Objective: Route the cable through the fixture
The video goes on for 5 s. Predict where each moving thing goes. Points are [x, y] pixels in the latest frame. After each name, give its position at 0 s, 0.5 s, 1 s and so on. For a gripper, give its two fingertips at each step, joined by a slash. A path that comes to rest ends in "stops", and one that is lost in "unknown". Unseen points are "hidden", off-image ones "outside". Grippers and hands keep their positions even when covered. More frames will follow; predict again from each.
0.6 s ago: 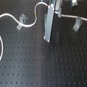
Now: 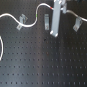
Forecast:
white cable with green and red marks: [37, 16] [38, 16] [39, 17] [39, 17] [39, 17] [41, 17] [42, 18] [42, 18] [42, 18] [42, 19] [43, 20]
robot gripper: [65, 13]/[64, 11] [69, 12]/[69, 9] [74, 11]/[74, 8] [69, 14]/[68, 11] [71, 14]/[71, 12] [80, 13]/[79, 10] [86, 12]/[86, 9] [86, 13]/[86, 10] [86, 14]/[85, 12] [86, 11]/[86, 9] [86, 9]/[86, 6]

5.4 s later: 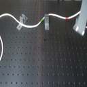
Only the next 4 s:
white cable with green and red marks: [42, 20] [41, 19] [40, 18] [40, 18] [41, 17] [42, 17] [43, 17] [43, 17] [44, 19]
robot gripper: [86, 13]/[86, 11] [75, 21]/[75, 18] [66, 23]/[66, 20] [70, 23]/[70, 21] [77, 22]/[77, 19] [85, 21]/[84, 18] [86, 26]/[86, 23] [86, 26]/[86, 23] [86, 23]/[86, 20]

